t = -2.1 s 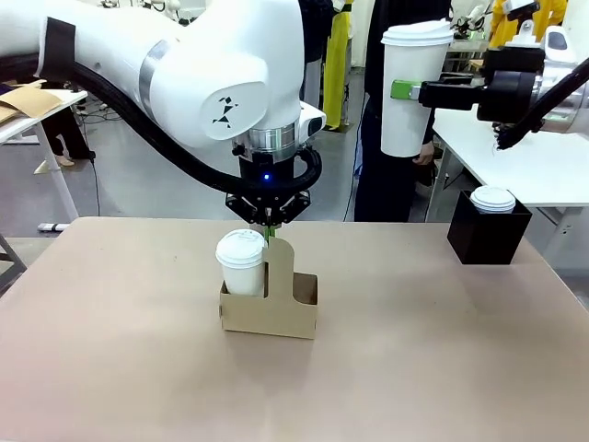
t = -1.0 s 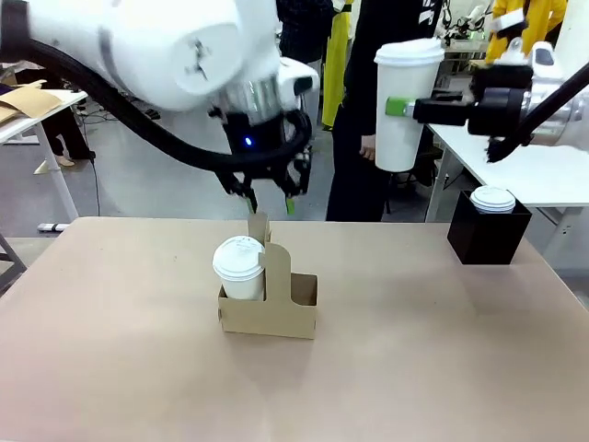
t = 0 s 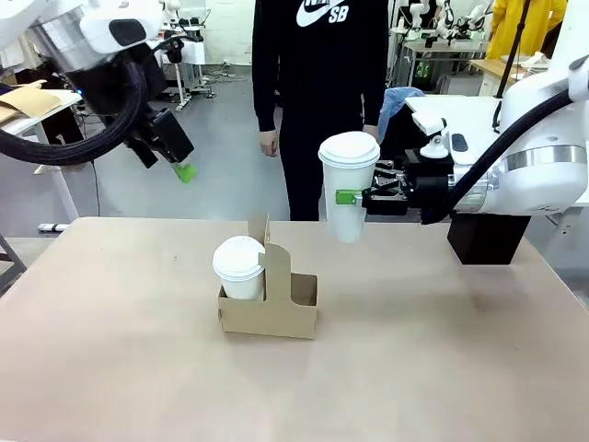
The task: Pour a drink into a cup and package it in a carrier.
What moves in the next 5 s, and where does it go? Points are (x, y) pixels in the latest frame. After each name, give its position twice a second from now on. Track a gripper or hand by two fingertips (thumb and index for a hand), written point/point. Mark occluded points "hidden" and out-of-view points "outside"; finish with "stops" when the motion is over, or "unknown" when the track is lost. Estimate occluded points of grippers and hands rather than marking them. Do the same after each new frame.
white lidded paper cup: (348, 186) (327, 202) (307, 218) (302, 239) (302, 259) (300, 273) (300, 280) stops
hand on the left: (275, 152)/(272, 157) (276, 159)/(273, 164) (277, 165)/(274, 171) (260, 187)/(258, 193) (236, 210)/(234, 217) (222, 217)/(218, 224) (218, 220)/(214, 227) (238, 219)/(234, 226) (256, 215)/(252, 222) stops
hand on the right: (367, 143)/(372, 149) outside outside outside (339, 196)/(340, 203) (340, 199)/(344, 206) (339, 208)/(344, 215) (351, 213)/(355, 221) (360, 216)/(365, 223) stops
robot's left gripper: (201, 184)/(167, 168) (194, 198)/(165, 180) (151, 219)/(133, 193) stops
robot's right gripper: (345, 179)/(348, 197) (335, 183)/(341, 202) (298, 209)/(309, 231) (293, 237)/(309, 259) (291, 255)/(307, 275) (289, 273)/(307, 293) (289, 279)/(311, 301) (294, 274)/(317, 299) (313, 265)/(334, 290) (374, 237)/(386, 262) (477, 222)/(466, 234)

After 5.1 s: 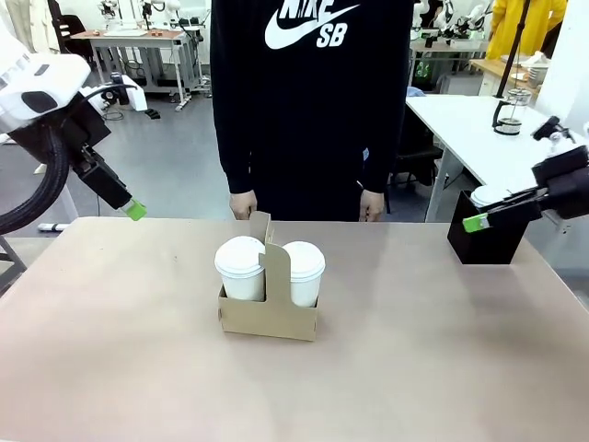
brown cardboard cup carrier: (269, 285) (269, 285) (269, 285) (269, 285) (270, 285) (291, 241) (405, 145) (459, 132) (514, 119) (526, 117) (526, 117)
white lidded paper cup: (243, 277) (243, 277) (243, 277) (243, 277) (244, 276) (271, 232) (402, 145) (453, 132) (503, 119) (515, 117) (515, 117)
white lidded paper cup: (301, 284) (301, 284) (301, 284) (301, 284) (302, 284) (322, 239) (417, 140) hidden hidden hidden hidden
hand on the left: (255, 213)/(250, 221) (255, 213)/(250, 221) (263, 210)/(257, 219) (269, 222)/(261, 230) (275, 237)/(265, 244) (313, 189)/(301, 197) (422, 99)/(414, 108) (479, 94)/(478, 99) (536, 89)/(542, 91) (486, 139)/(486, 146) (428, 178)/(422, 186)
hand on the right: (363, 217)/(368, 224) (362, 217)/(366, 224) (364, 217)/(369, 223) (364, 208)/(366, 214) (363, 195)/(362, 203) (349, 175)/(348, 182) (364, 159)/(362, 167) outside outside outside outside
robot's right gripper: (495, 221)/(479, 230) (512, 235)/(493, 240) (514, 228)/(496, 235) stops

